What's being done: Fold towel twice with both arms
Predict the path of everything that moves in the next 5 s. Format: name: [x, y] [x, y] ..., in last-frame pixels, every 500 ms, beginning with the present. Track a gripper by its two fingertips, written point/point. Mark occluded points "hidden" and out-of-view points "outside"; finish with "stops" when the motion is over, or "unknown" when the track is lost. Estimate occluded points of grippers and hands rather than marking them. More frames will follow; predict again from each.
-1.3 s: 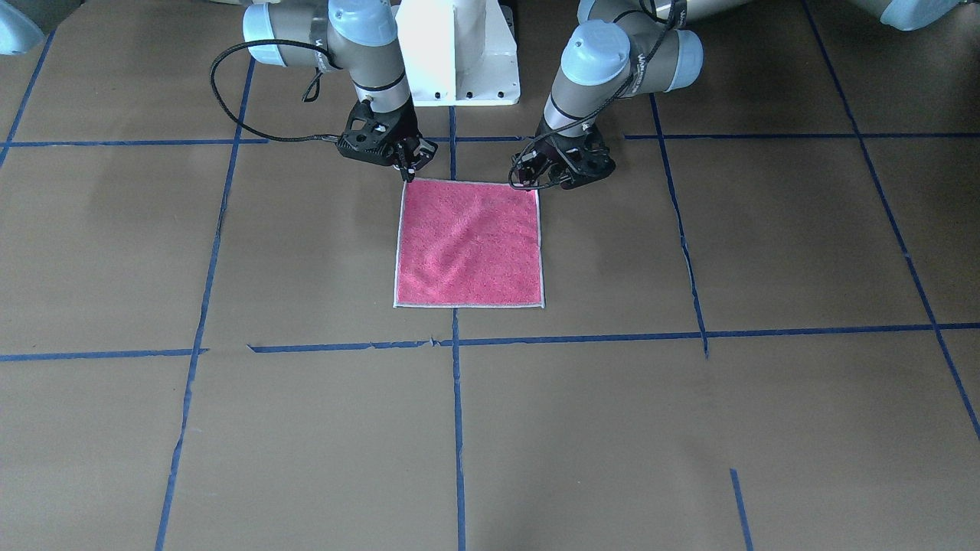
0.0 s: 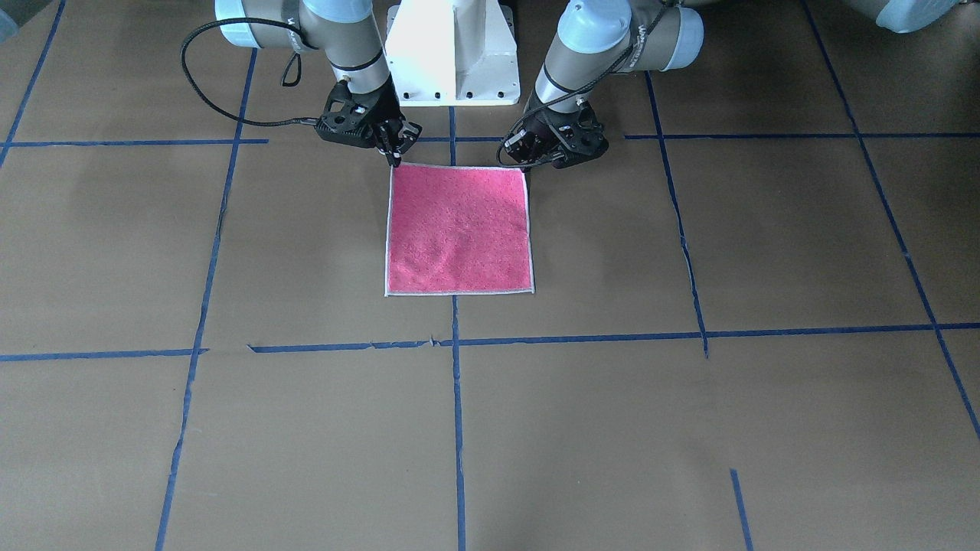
pink and grey towel: [458, 231] [457, 238] [456, 246] [455, 253] stops
robot's left gripper: [522, 170]/[522, 170] [515, 165]/[515, 165] [520, 192]/[520, 192] [530, 234]/[530, 235] [537, 257]/[537, 257] [536, 271]/[536, 271] [538, 277]/[530, 281] [553, 264]/[518, 281] [547, 245]/[515, 267] [542, 233]/[514, 255] [540, 226]/[514, 245]
robot's right gripper: [399, 165]/[399, 165] [393, 156]/[392, 156] [388, 188]/[388, 188] [391, 235]/[391, 235] [392, 254]/[392, 254] [392, 258]/[392, 258] [397, 261]/[387, 257] [409, 256]/[363, 239] [388, 248]/[339, 232] [378, 249]/[329, 232] [379, 248]/[330, 231]

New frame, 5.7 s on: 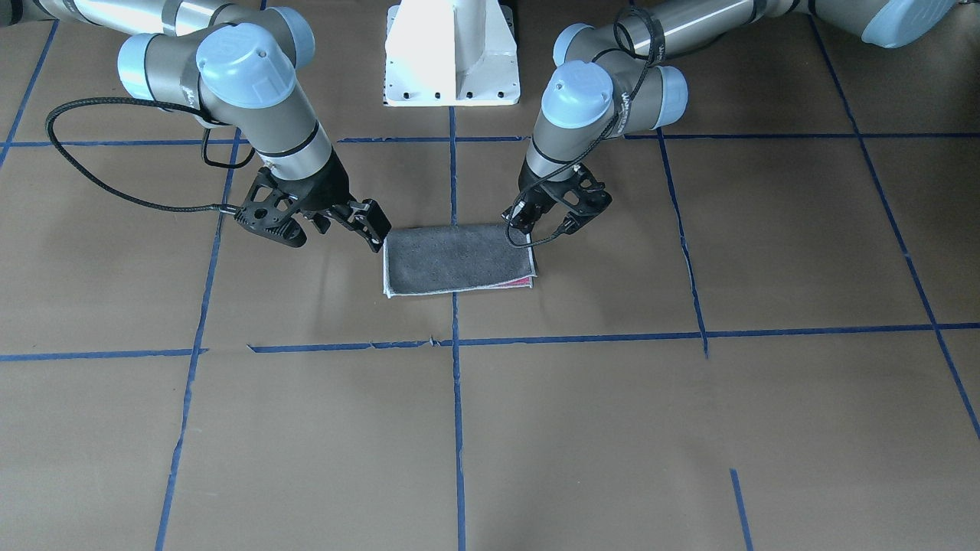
pink and grey towel: [458, 260] [458, 259] [446, 262] [427, 264] [415, 262] stops
robot's left gripper: [523, 230]/[523, 230] [517, 218]/[516, 219] [477, 229]/[476, 229] [402, 237]/[401, 237] [375, 237]/[358, 241] [420, 221]/[367, 228] [559, 249]/[504, 246] [764, 267]/[705, 254] [978, 244]/[909, 229] outside outside
robot's right gripper: [377, 247]/[329, 230] [367, 249]/[318, 231] [294, 243]/[242, 227] [263, 240]/[209, 225] [258, 239]/[203, 224] [248, 234]/[193, 220] [192, 234]/[133, 224] [67, 228]/outside outside outside outside

